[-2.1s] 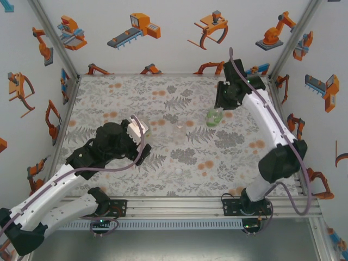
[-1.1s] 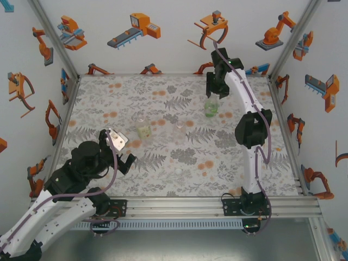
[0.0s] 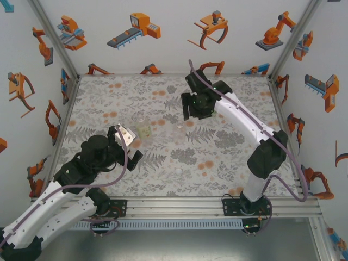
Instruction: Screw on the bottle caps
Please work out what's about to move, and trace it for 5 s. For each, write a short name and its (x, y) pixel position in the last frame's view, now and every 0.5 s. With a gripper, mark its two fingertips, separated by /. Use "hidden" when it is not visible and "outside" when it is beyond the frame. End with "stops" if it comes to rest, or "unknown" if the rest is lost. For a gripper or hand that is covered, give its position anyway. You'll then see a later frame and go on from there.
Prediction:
clear plastic bottle: (179, 134) (179, 134) (179, 134) (179, 134) (179, 136) (172, 142) (163, 144) (157, 145) (156, 144) (150, 138) (138, 132)
robot's left gripper: (129, 133)/(145, 149) (130, 133)/(146, 149) (130, 133)/(145, 149) (130, 133)/(145, 149) (134, 134)/(148, 150) (147, 133)/(157, 154) (162, 134)/(167, 155) (168, 138)/(171, 154) (166, 140)/(168, 151) (153, 135)/(157, 146) (139, 128)/(145, 138)
robot's right gripper: (185, 109)/(197, 109) (172, 119)/(185, 118) (172, 124)/(184, 123) (172, 123)/(184, 122) (174, 124)/(186, 123) (174, 128)/(184, 127) (164, 137)/(173, 135) (161, 136)/(171, 135) (161, 136)/(170, 134) (175, 126)/(187, 124) (177, 139)/(188, 137)

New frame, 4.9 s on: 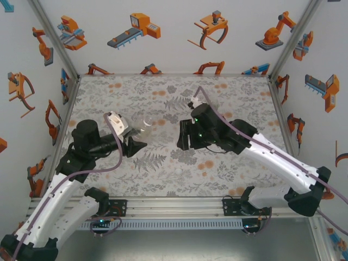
clear plastic bottle: (139, 132) (134, 132) (130, 130) (132, 128) stops
robot's left gripper: (141, 128)/(147, 138) (134, 129)/(141, 138) (128, 126)/(136, 135) (130, 127)/(138, 135) stops
robot's right gripper: (178, 134)/(189, 132) (172, 155)/(183, 152) (171, 162)/(180, 160) (170, 163)/(179, 161) (170, 164)/(179, 162) (171, 164)/(179, 162) (171, 164)/(179, 162) (185, 161)/(191, 161) (191, 157)/(199, 157) stops

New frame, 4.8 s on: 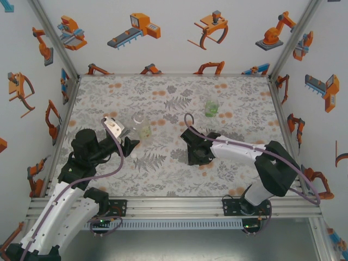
clear plastic bottle: (133, 128) (133, 128) (133, 128) (133, 128) (133, 128) (133, 128) (133, 128) (134, 128) (139, 134) (147, 148) (151, 153)
blue and white bottle cap: hidden (195, 166) (193, 164) (192, 163) (192, 163) (192, 163) (192, 163) (192, 161) hidden (180, 146) (174, 150)
robot's left gripper: (131, 127)/(139, 135) (131, 127)/(139, 135) (131, 127)/(139, 135) (131, 127)/(139, 135) (131, 127)/(139, 135) (131, 127)/(139, 135) (132, 127)/(139, 135) (132, 127)/(140, 135) (140, 132)/(146, 141) (150, 144)/(153, 156) (157, 150)/(157, 163)
robot's right gripper: (191, 155)/(198, 155) (191, 156)/(197, 157) (189, 153)/(193, 154) (195, 151)/(203, 154) (188, 151)/(197, 152) (187, 154)/(195, 154) (188, 155)/(195, 155) (188, 153)/(194, 153) (185, 138)/(191, 136) (176, 143)/(179, 137) (170, 150)/(170, 142)

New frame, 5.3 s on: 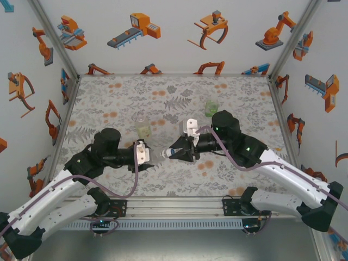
robot's right gripper: (167, 153)/(167, 144) (165, 155)/(165, 146) (165, 155)/(165, 146) (164, 139)/(169, 139) (167, 133)/(174, 137) (168, 132)/(178, 125) (167, 155)/(167, 141) (165, 156)/(164, 146) (163, 145)/(165, 139) (168, 134)/(173, 136) (171, 137)/(178, 127)

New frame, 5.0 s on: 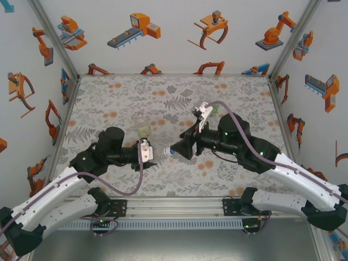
robot's right gripper: (171, 136)/(178, 127) (168, 156)/(168, 142) (165, 155)/(165, 147) (167, 138)/(171, 136) (167, 132)/(175, 134) (169, 149)/(172, 134) (167, 158)/(167, 145) (165, 157)/(165, 148) (166, 139)/(170, 137) (171, 134)/(176, 136) (170, 145)/(174, 134)

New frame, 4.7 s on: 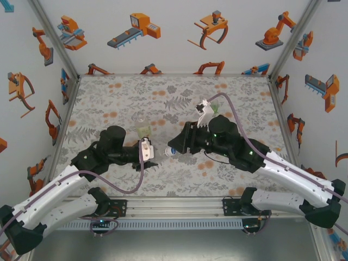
robot's right gripper: (172, 132)/(179, 130) (172, 158)/(173, 144) (169, 162)/(167, 151) (166, 156)/(166, 148) (171, 137)/(176, 138) (167, 137)/(174, 130) (169, 161)/(168, 147) (167, 160)/(166, 151) (166, 144)/(170, 139) (170, 134)/(175, 136) (170, 151)/(173, 138)

